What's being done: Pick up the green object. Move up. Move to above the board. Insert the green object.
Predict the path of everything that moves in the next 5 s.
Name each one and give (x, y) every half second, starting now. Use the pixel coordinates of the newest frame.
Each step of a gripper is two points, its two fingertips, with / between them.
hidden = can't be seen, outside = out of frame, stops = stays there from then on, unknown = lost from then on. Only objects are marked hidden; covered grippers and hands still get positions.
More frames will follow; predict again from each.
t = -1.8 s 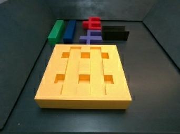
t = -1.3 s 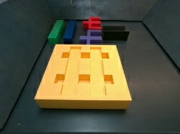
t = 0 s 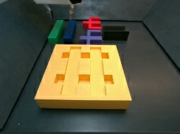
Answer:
green rectangular block: (57, 32) (57, 32) (57, 32) (57, 32) (57, 32) (57, 32) (56, 31) (56, 30) (56, 29) (56, 28) (56, 27)
robot gripper: (52, 20)/(70, 20) (50, 23)/(69, 24) (49, 27)/(67, 27) (47, 28)/(65, 28) (47, 28)/(64, 29) (47, 30)/(64, 30) (48, 29)/(64, 30) (48, 28)/(63, 29) (49, 27)/(63, 27) (49, 26)/(63, 26) (50, 25)/(62, 25)

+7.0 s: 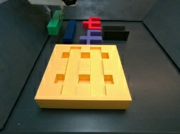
green rectangular block: (55, 22) hidden hidden hidden hidden hidden hidden (79, 6) (73, 28) (69, 42) (71, 52)
robot gripper: (51, 20)/(60, 20) outside outside outside outside outside outside outside (65, 22)/(84, 23) (62, 37)/(78, 37) (64, 47)/(80, 48)

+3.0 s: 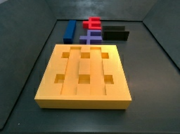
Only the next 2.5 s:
green rectangular block: hidden (79, 6) (73, 28) (69, 42) (71, 52) (72, 62)
robot gripper: outside outside (65, 22)/(84, 23) (62, 37)/(78, 37) (64, 47)/(80, 48) (66, 58)/(81, 59)

